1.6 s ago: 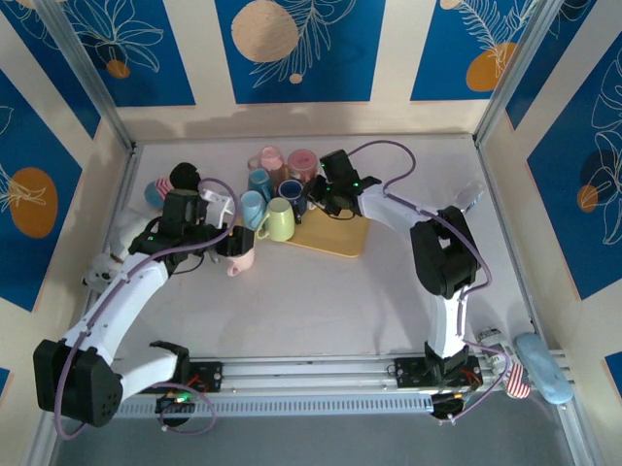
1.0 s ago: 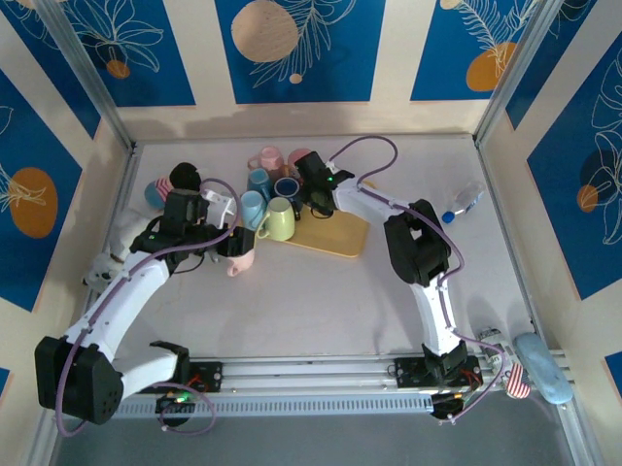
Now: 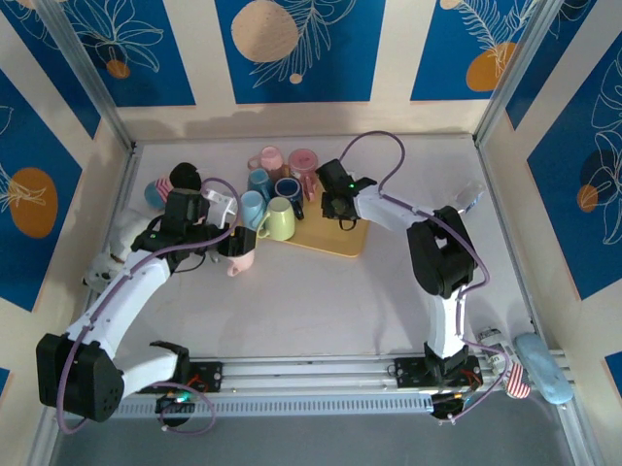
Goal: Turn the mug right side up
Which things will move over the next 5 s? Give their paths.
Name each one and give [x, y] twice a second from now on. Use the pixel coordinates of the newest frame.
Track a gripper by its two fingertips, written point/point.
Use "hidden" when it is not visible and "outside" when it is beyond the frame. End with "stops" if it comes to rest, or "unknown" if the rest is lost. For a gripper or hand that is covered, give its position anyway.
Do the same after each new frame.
white mug: [339, 191] [339, 191] [339, 191] [341, 193] [336, 186] [326, 173] [318, 162] [317, 158] [317, 158] [318, 159] [311, 182]
robot's left gripper: [241, 232]/[256, 237] [241, 232]/[256, 237] [241, 232]/[256, 237] [241, 232]/[257, 237] [248, 227]/[262, 227] [275, 206]/[285, 202] [295, 188]/[301, 181] [306, 184]/[310, 178] [308, 179]/[309, 176] [309, 181]/[309, 179] [293, 199]/[295, 198]
robot's right gripper: [332, 208]/[344, 209] [331, 204]/[340, 205] [333, 202]/[341, 203] [338, 203]/[342, 203] [337, 205]/[341, 205] [328, 183]/[331, 184] [320, 178]/[322, 179] [320, 175]/[321, 176] [318, 173]/[319, 175] [315, 173]/[321, 179] [346, 186]/[360, 191]

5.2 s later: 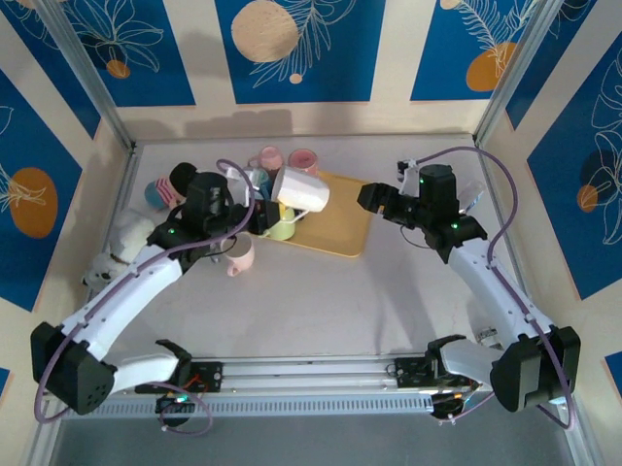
white mug: [300, 192] [279, 253] [259, 266] [253, 270] [249, 274] stops
robot's left gripper: [280, 208]/[283, 208] [259, 259]/[262, 260] [240, 272]/[243, 274] [232, 281]/[235, 282] [228, 279]/[237, 283] [233, 276]/[245, 282] [234, 280]/[247, 285] [243, 282]/[260, 291] [241, 244]/[258, 245] [243, 228]/[258, 228] [246, 221]/[261, 221]
robot's right gripper: [359, 193]/[374, 200] [360, 198]/[375, 206] [350, 202]/[366, 209] [348, 202]/[363, 209] [348, 202]/[363, 209] [345, 203]/[360, 210] [343, 202]/[359, 208] [331, 207]/[346, 211] [308, 214]/[321, 214] [305, 196]/[318, 195] [304, 188]/[314, 187]

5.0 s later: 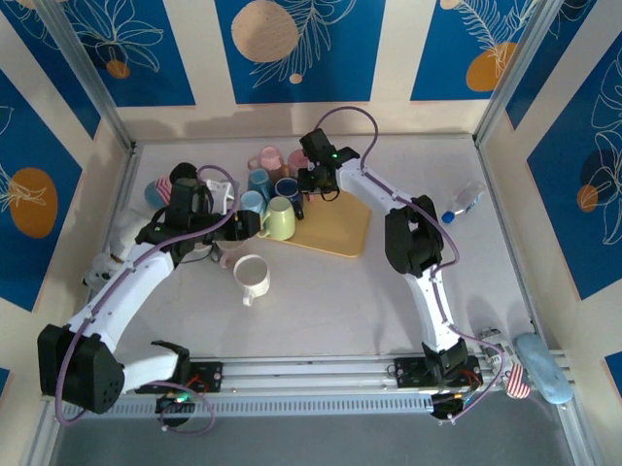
pink patterned mug: [302, 171] [302, 171] [304, 172] [312, 177] [314, 179] [314, 178] [318, 181] [319, 171] [314, 158] [310, 153] [309, 150]
robot's left gripper: [246, 221]/[261, 221] [246, 225]/[261, 225] [247, 224]/[261, 223] [248, 225]/[262, 223] [249, 225]/[262, 223] [249, 227]/[262, 225] [249, 225]/[262, 222] [261, 212]/[271, 205] [280, 203]/[288, 195] [293, 186]/[299, 176] [296, 184]/[302, 174]
robot's right gripper: [304, 188]/[314, 187] [304, 185]/[313, 184] [307, 182]/[313, 181] [317, 189]/[323, 188] [316, 189]/[326, 187] [318, 188]/[324, 187] [323, 191]/[326, 191] [328, 179]/[331, 180] [324, 170]/[326, 172] [320, 167]/[322, 168] [321, 164]/[322, 165]

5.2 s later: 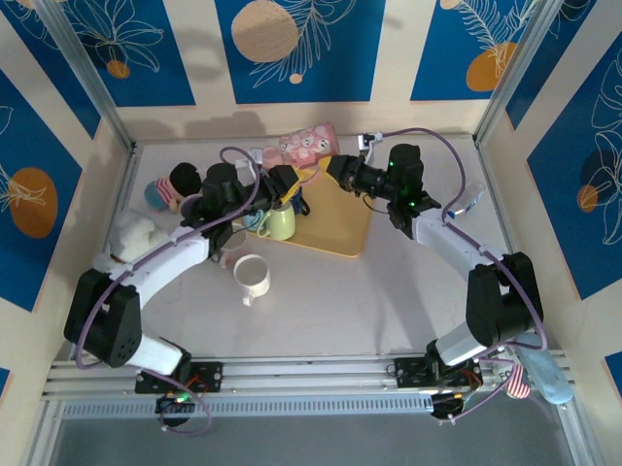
white mug: [252, 277] [252, 277] [252, 277] [252, 277] [252, 277] [252, 277] [252, 277] [251, 278] [248, 280] [238, 287] [213, 317]
pink patterned mug: [309, 149] [301, 146] [302, 149] [302, 177] [302, 206] [299, 228] [295, 247] [291, 260] [285, 265] [275, 270] [272, 272]
robot's left gripper: [298, 184]/[304, 174] [300, 173]/[302, 166] [301, 173]/[302, 170] [298, 190]/[301, 187] [287, 219]/[292, 219] [283, 251]/[289, 254] [279, 266]/[286, 268] [275, 274]/[282, 276] [272, 277]/[279, 278] [259, 285]/[266, 285] [258, 285]/[265, 286]
robot's right gripper: [320, 163]/[321, 165] [313, 163]/[314, 165] [312, 161]/[316, 168] [333, 171]/[346, 179] [362, 190]/[380, 199] [362, 196]/[379, 206] [360, 200]/[376, 210] stops

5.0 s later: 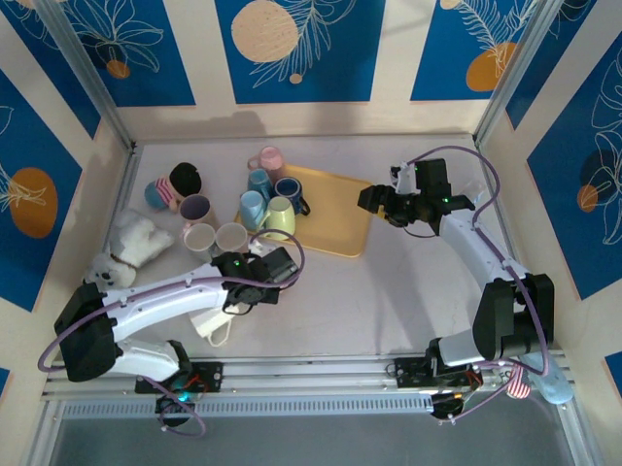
white mug: [213, 317] [209, 320] [209, 320] [209, 320] [209, 320] [209, 320] [213, 316] [223, 306] [226, 300] [208, 295] [176, 279]
robot's left gripper: [258, 285]/[265, 286] [258, 287]/[265, 288] [252, 284]/[276, 287] [204, 285]/[225, 275] [179, 313]/[201, 296] [179, 328]/[204, 309] [185, 322]/[205, 305] [205, 304]/[219, 290] [213, 291]/[219, 284] [208, 284]/[210, 283] [183, 263]/[185, 262]
robot's right gripper: [357, 202]/[372, 211] [351, 205]/[367, 213] [351, 205]/[367, 212] [335, 209]/[352, 213] [333, 208]/[350, 211] [338, 204]/[354, 208] stops

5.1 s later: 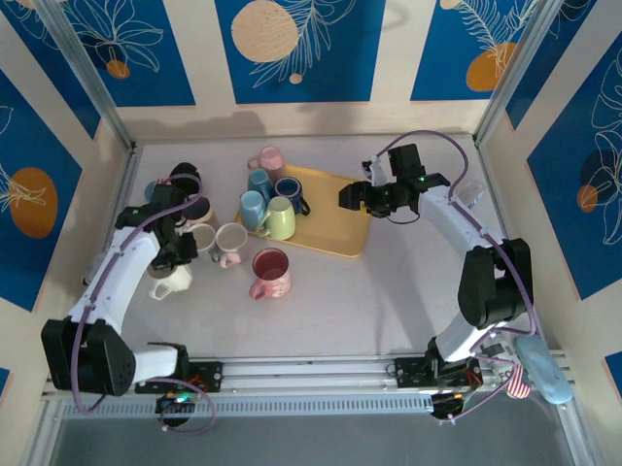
dark blue mug: [290, 195] [290, 195] [290, 195] [290, 195] [290, 195] [290, 195] [290, 195] [289, 195] [291, 196] [301, 193] [303, 177]
robot's left gripper: [181, 260]/[183, 260] [182, 256]/[184, 256] [183, 254]/[185, 254] [179, 257]/[188, 256] [175, 253]/[186, 252] [204, 218]/[215, 216] [228, 213]/[238, 213] [230, 212]/[241, 213] [230, 213]/[242, 213] [230, 215]/[242, 214] [244, 209]/[251, 200]
robot's right gripper: [337, 203]/[353, 208] [338, 204]/[353, 209] [338, 205]/[354, 209] [338, 205]/[354, 209] [338, 206]/[354, 210] [314, 214]/[329, 211] [304, 203]/[315, 197] [298, 208]/[307, 202] [303, 209]/[307, 205] [315, 209]/[318, 207] [313, 200]/[315, 199]

